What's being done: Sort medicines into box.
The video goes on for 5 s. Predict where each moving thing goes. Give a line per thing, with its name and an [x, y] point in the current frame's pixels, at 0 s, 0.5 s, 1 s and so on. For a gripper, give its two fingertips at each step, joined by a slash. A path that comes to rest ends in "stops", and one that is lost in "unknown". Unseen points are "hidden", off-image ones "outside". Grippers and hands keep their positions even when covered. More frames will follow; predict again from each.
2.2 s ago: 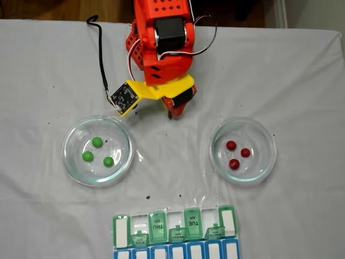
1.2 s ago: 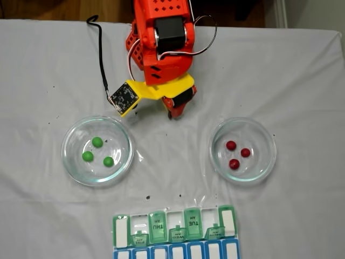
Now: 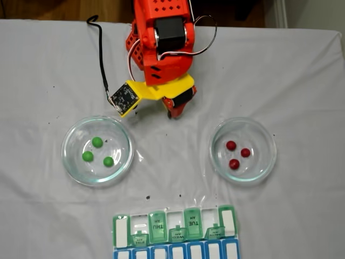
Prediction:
gripper: [166, 112]/[166, 112] [166, 112]/[166, 112] [166, 112]/[166, 112] [163, 113]/[163, 113] [200, 132]/[200, 132] [244, 134]/[244, 134] [243, 139]/[243, 140] [243, 142]/[246, 145] [237, 137]/[245, 145] [238, 140]/[250, 154] [237, 142]/[250, 160]

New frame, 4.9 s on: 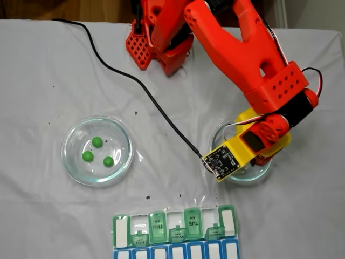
gripper: [239, 143]/[252, 160] [237, 141]/[251, 160] [236, 139]/[249, 158] [238, 142]/[248, 156] [238, 143]/[246, 155] [237, 145]/[245, 157] [236, 145]/[241, 152] [237, 146]/[240, 151] [243, 141]/[247, 145] [219, 187]/[222, 193] [204, 208]/[207, 214]

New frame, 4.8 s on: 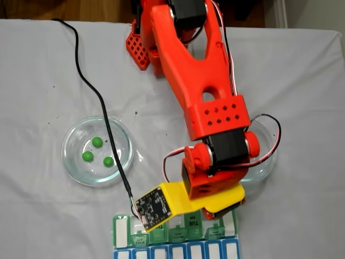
gripper: [204, 205]/[207, 211] [209, 214]/[211, 220] [210, 209]/[220, 231] [241, 161]/[241, 161] [238, 141]/[243, 146] [229, 134]/[240, 141] [231, 137]/[244, 145] [231, 139]/[243, 145] [231, 139]/[236, 142] [237, 147]/[242, 151] [242, 183]/[247, 189]

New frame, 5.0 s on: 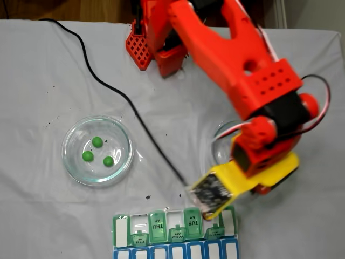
gripper: [242, 183]/[247, 189] [193, 209]/[197, 216] [175, 214]/[178, 220] [173, 224]/[180, 237] [190, 215]/[191, 217] [240, 160]/[241, 161] [233, 155]/[245, 160] [224, 157]/[238, 162] [229, 167]/[247, 174] [224, 170]/[232, 172] [233, 159]/[239, 163]

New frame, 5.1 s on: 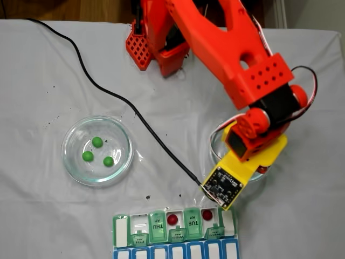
gripper: [237, 161]/[243, 166] [185, 199]/[190, 206] [145, 213]/[149, 219] [137, 224]/[141, 231] [136, 216]/[141, 225] [104, 164]/[104, 164] [99, 156]/[104, 170] [97, 154]/[103, 168] [105, 159]/[110, 172] [107, 161]/[112, 173] [111, 159]/[115, 171]

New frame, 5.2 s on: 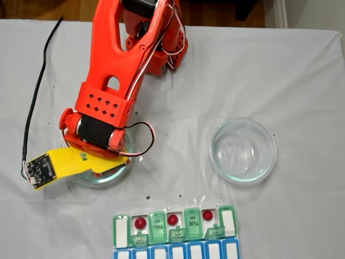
green pill: hidden hidden hidden [163, 189] [206, 205] [208, 212] [206, 214] stops
gripper: [113, 160]/[116, 168] [112, 162]/[114, 168] [107, 164]/[109, 170] [182, 193]/[186, 198] [207, 204]/[210, 209] [210, 213]/[214, 218] [208, 213]/[211, 218] [207, 212]/[215, 223] [146, 174]/[146, 174] [104, 149]/[104, 149] [96, 142]/[104, 154]

